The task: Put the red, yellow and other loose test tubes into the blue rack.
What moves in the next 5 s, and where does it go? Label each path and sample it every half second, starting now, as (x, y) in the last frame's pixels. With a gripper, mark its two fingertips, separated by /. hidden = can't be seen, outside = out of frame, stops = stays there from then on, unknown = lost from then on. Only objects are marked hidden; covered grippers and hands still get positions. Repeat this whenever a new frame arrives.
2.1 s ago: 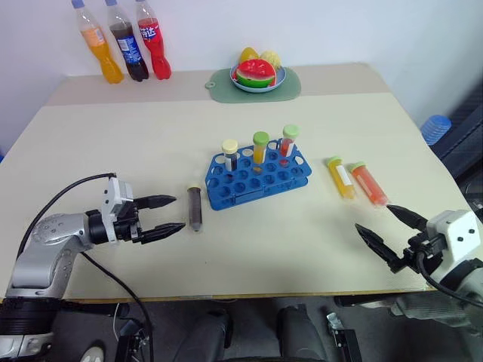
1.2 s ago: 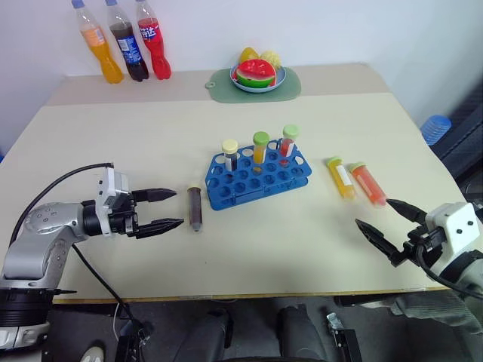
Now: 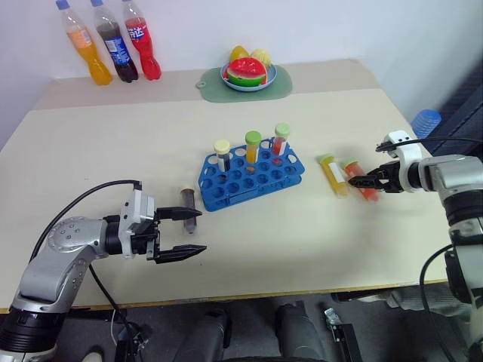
red test tube with green cap: (361, 181) (365, 169) (346, 145) (307, 136) (292, 138) (286, 140) (288, 140) (276, 145) (281, 144) stops
left gripper: (202, 213)/(207, 247) (200, 214)/(206, 248) (200, 208)/(208, 239) (201, 208)/(208, 238) (195, 205)/(205, 234) (187, 184)/(201, 207) (184, 181)/(200, 202) (185, 187)/(201, 211) (187, 192)/(202, 216) (188, 192)/(204, 217) (194, 192)/(209, 217)
right gripper: (348, 181)/(365, 176) (353, 170)/(368, 162) (333, 146)/(351, 139) (297, 134)/(315, 132) (281, 137)/(300, 135) (275, 139)/(294, 136) (278, 136)/(297, 136) (267, 142)/(284, 139) (270, 146)/(289, 142) (261, 164)/(289, 152) (268, 170)/(297, 156)

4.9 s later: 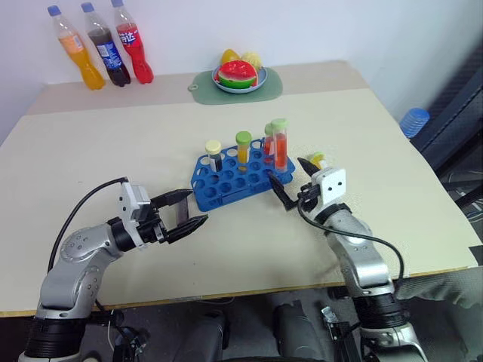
red test tube with green cap: (280, 145) (282, 144) (281, 143) (279, 143) (278, 142) (283, 142) (294, 148) (296, 149) (295, 157) (296, 159) (287, 153)
blue test tube rack: (242, 173) (244, 173) (244, 174) (244, 174) (244, 174) (247, 174) (252, 175) (254, 175) (253, 175) (254, 175) (247, 172)
right gripper: (268, 173)/(297, 158) (269, 161)/(295, 148) (270, 158)/(291, 147) (271, 155)/(289, 146) (272, 152)/(286, 145) (276, 153)/(291, 146) (286, 157)/(300, 152) (288, 159)/(305, 154) (285, 182)/(314, 168) (278, 192)/(306, 175) (260, 189)/(285, 169)

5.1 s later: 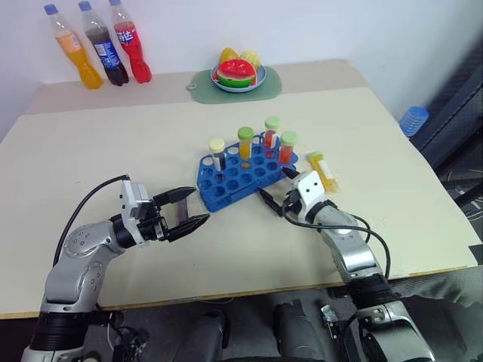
red test tube with green cap: (285, 152) (273, 151) (275, 157) (275, 157) (275, 157) (275, 157) (277, 157) (275, 157) (273, 157) stops
yellow test tube with green cap: (324, 173) (326, 173) (326, 173) (326, 173) (326, 173) (330, 181) (321, 201) (256, 160) (249, 147) (236, 150) (235, 151)
dark test tube with cream cap: (182, 210) (180, 210) (178, 210) (177, 210) (177, 210) (176, 210) (178, 210) (177, 211) (175, 211) stops
blue test tube rack: (245, 172) (234, 170) (235, 171) (235, 171) (235, 171) (235, 171) (237, 171) (235, 171) (233, 172) stops
left gripper: (196, 189)/(211, 215) (200, 188)/(213, 214) (208, 187)/(220, 213) (211, 190)/(222, 217) (214, 194)/(224, 221) (213, 195)/(223, 223) (211, 190)/(222, 217) (205, 184)/(216, 210) (200, 186)/(213, 210) (196, 186)/(211, 211) (195, 187)/(210, 211)
right gripper: (257, 188)/(282, 168) (258, 192)/(282, 171) (285, 196)/(309, 179) (296, 186)/(316, 175) (308, 175)/(324, 171) (319, 182)/(329, 175) (309, 204)/(322, 191) (244, 161)/(264, 153) (238, 142)/(255, 137) (225, 147)/(242, 142) (224, 148)/(240, 143)

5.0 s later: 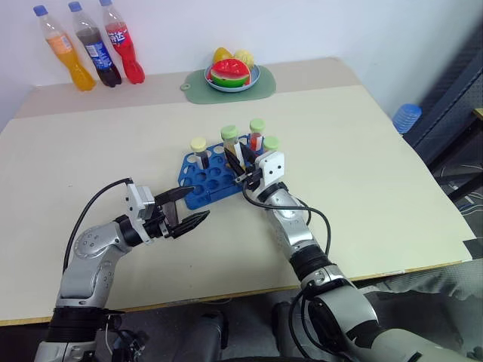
red test tube with green cap: (269, 157) (270, 157) (274, 157) (277, 157) (280, 157) (278, 157) (275, 158) (285, 160) stops
yellow test tube with green cap: (235, 151) (238, 155) (243, 161) (249, 166) (252, 166) (250, 166) (248, 167) (257, 168) stops
dark test tube with cream cap: (171, 213) (173, 212) (175, 211) (178, 210) (181, 210) (175, 213) (174, 209) (213, 164) (234, 167) (233, 173) (231, 179)
blue test tube rack: (229, 173) (231, 172) (234, 172) (237, 171) (240, 171) (238, 171) (235, 172) (244, 173) stops
left gripper: (195, 187)/(210, 211) (192, 193)/(203, 211) (190, 200)/(194, 212) (187, 207)/(185, 212) (180, 202)/(179, 206) (183, 204)/(179, 207) (181, 201)/(179, 207) (208, 155)/(223, 164) (229, 158)/(243, 168) (227, 161)/(244, 177) (224, 164)/(245, 186)
right gripper: (224, 148)/(240, 143) (242, 171)/(259, 158) (267, 200)/(286, 177) (292, 229)/(312, 196) (294, 231)/(313, 197) (296, 229)/(317, 196) (301, 227)/(325, 198) (315, 229)/(345, 205) (320, 228)/(353, 206) (319, 227)/(352, 204) (318, 225)/(351, 202)

